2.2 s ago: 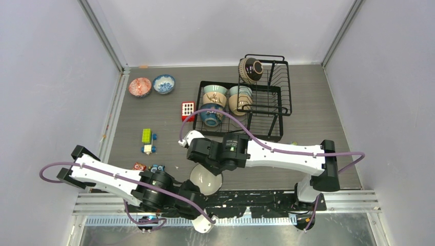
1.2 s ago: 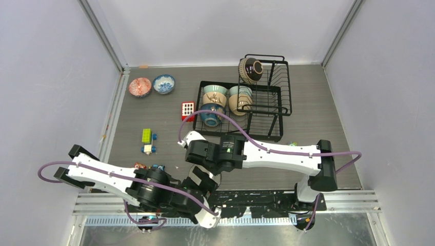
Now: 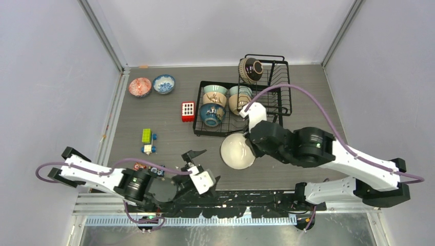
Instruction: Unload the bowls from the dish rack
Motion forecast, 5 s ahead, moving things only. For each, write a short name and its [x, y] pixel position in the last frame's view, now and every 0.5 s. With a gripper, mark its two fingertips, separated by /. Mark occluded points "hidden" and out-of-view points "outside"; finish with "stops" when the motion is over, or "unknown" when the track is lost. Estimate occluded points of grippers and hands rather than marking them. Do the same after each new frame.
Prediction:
dark teal bowl with white inside: [238, 151] [282, 89] [329, 68] [324, 93] [317, 101] [315, 99] [311, 98] stops
robot's left gripper: [207, 150]/[220, 175] [198, 143]/[219, 154] [196, 147]/[217, 157] [186, 151]/[205, 158] [183, 154]/[202, 158] [188, 156]/[208, 161] [192, 157]/[211, 163] [193, 157]/[212, 163] [194, 158]/[213, 164] [193, 156]/[212, 163] [192, 152]/[212, 161]
robot's right gripper: [247, 142]/[249, 140] [294, 82]/[297, 83] [348, 77]/[350, 80] [330, 112]/[332, 114] [323, 110]/[324, 112] [322, 110]/[324, 111] [317, 107]/[319, 108] [316, 105]/[319, 109] [314, 103]/[321, 110] [322, 84]/[335, 99] [296, 51]/[314, 66]

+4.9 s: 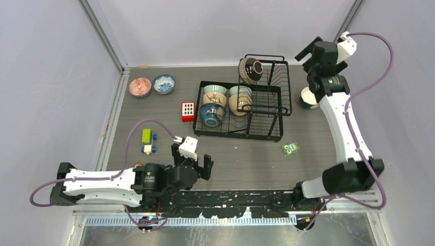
robot's left gripper: [192, 153]/[213, 161] [192, 146]/[213, 156] [200, 125]/[220, 130] [217, 90]/[235, 92] [223, 66]/[230, 58] [230, 60]/[237, 54] [235, 69]/[242, 63] [240, 70]/[247, 64] [241, 70]/[248, 64] [243, 70]/[249, 64] [245, 70]/[250, 64]
robot's right gripper: [306, 54]/[322, 70] [266, 70]/[286, 78] [255, 103]/[272, 104] [263, 101]/[280, 106] [268, 103]/[286, 104] [267, 107]/[285, 108] [267, 108]/[286, 111] [270, 109]/[288, 111] stops

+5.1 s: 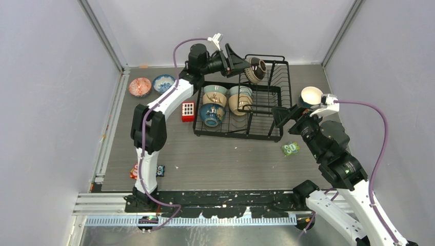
brown patterned bowl with tan inside: [255, 70] [255, 70] [256, 70] [257, 70] [258, 70] [260, 70] [263, 70] [266, 70] [269, 71] [270, 64] [265, 70]
robot's left gripper: [246, 70]/[251, 65] [249, 71]/[253, 65] [251, 70]/[255, 64] [253, 69]/[256, 64] [255, 68]/[256, 65] [259, 65]/[259, 64] [262, 64]/[262, 64] [264, 65]/[265, 64] [269, 65]/[269, 65] [270, 56]/[270, 56] [265, 68]/[265, 67]
robot's right gripper: [273, 108]/[291, 111] [268, 104]/[287, 109] [269, 103]/[288, 109] [270, 103]/[289, 109] [272, 105]/[290, 111] [273, 106]/[293, 111] [275, 107]/[294, 113] [275, 108]/[295, 113] [276, 107]/[296, 113] [280, 103]/[300, 109] [297, 95]/[319, 99]

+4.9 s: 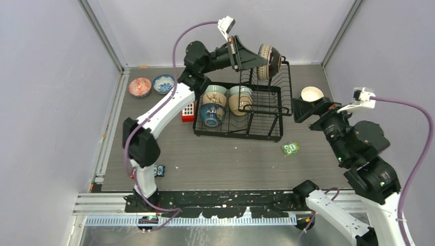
brown patterned bowl with tan inside: [269, 62] [240, 120] [215, 152] [209, 169] [207, 181] [208, 186] [208, 187] [207, 188] stops
robot's left gripper: [268, 60]/[268, 60] [244, 131]/[244, 133] [212, 171]/[212, 173] [206, 179]/[205, 180] [200, 194]/[198, 196] [200, 195]/[199, 196] [199, 196]/[198, 197] [199, 198]/[198, 199] stops
robot's right gripper: [293, 98]/[314, 102] [288, 76]/[308, 74] [229, 111]/[249, 102] [233, 153]/[251, 139] [212, 167]/[225, 153] [209, 173]/[218, 163] [215, 179]/[222, 171] [215, 179]/[220, 173] [214, 182]/[219, 177] [213, 181]/[218, 175] [216, 180]/[217, 178]

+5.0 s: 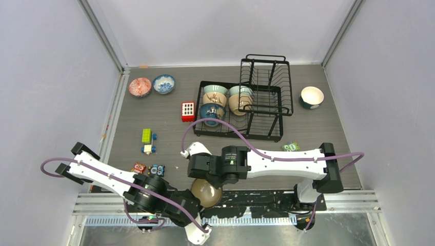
brown patterned bowl with tan inside: [206, 192] [216, 184] [226, 177] [249, 148] [287, 87] [327, 93] [318, 120] stops
robot's left gripper: [199, 201]/[198, 202] [210, 186]/[197, 207] [208, 165]/[208, 191] [200, 142]/[218, 161] [199, 141]/[218, 157] [189, 146]/[208, 158] [183, 150]/[202, 159] [188, 154]/[208, 162] [191, 156]/[210, 163] stops
robot's right gripper: [216, 180]/[217, 178] [217, 178]/[218, 177] [236, 167]/[238, 166] [254, 149]/[255, 148] [305, 86]/[306, 87] [341, 105]/[342, 106] [328, 134]/[329, 135] [325, 135]/[326, 136] [323, 135]/[324, 136] [324, 132]/[325, 133] [322, 128]/[325, 134]

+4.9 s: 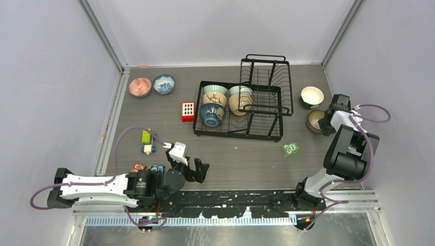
robot's left gripper: [190, 157]/[209, 164] [191, 158]/[209, 165] [192, 155]/[211, 163] [191, 139]/[212, 150] [184, 125]/[204, 125] [185, 123]/[200, 121] [188, 123]/[197, 120] [191, 128]/[197, 126] [194, 127]/[197, 126] [196, 126]/[197, 126] [198, 131]/[199, 130]
robot's right gripper: [323, 129]/[325, 134] [322, 125]/[328, 137] [334, 104]/[342, 124] [316, 72]/[329, 87] [284, 118]/[298, 126] [287, 120]/[300, 129] [282, 111]/[295, 122] [281, 109]/[294, 120] [282, 108]/[295, 121] [285, 107]/[295, 117] [286, 103]/[296, 113]

